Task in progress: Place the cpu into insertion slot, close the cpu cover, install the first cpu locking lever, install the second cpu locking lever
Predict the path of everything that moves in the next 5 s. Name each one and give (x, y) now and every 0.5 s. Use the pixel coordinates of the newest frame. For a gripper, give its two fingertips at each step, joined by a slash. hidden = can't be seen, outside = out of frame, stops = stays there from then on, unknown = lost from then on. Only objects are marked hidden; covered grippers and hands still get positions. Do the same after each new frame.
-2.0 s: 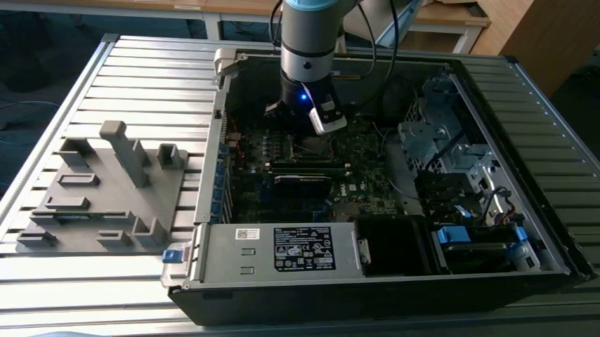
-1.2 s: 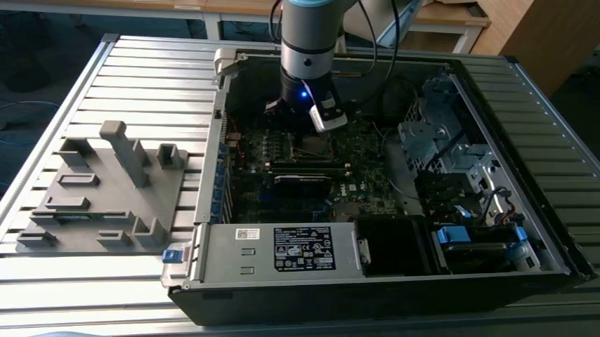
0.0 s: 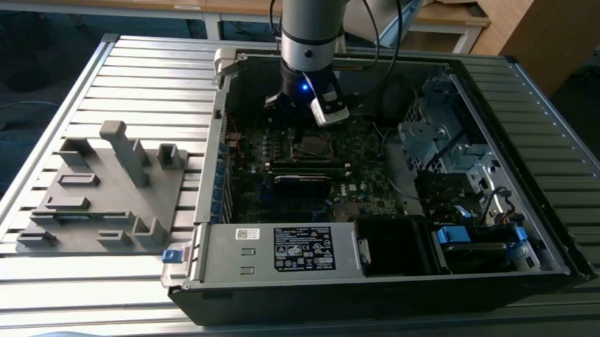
gripper: (301, 141)/(301, 141) (304, 141)/(304, 141) (308, 141)/(308, 141) (313, 141)/(313, 141) stops

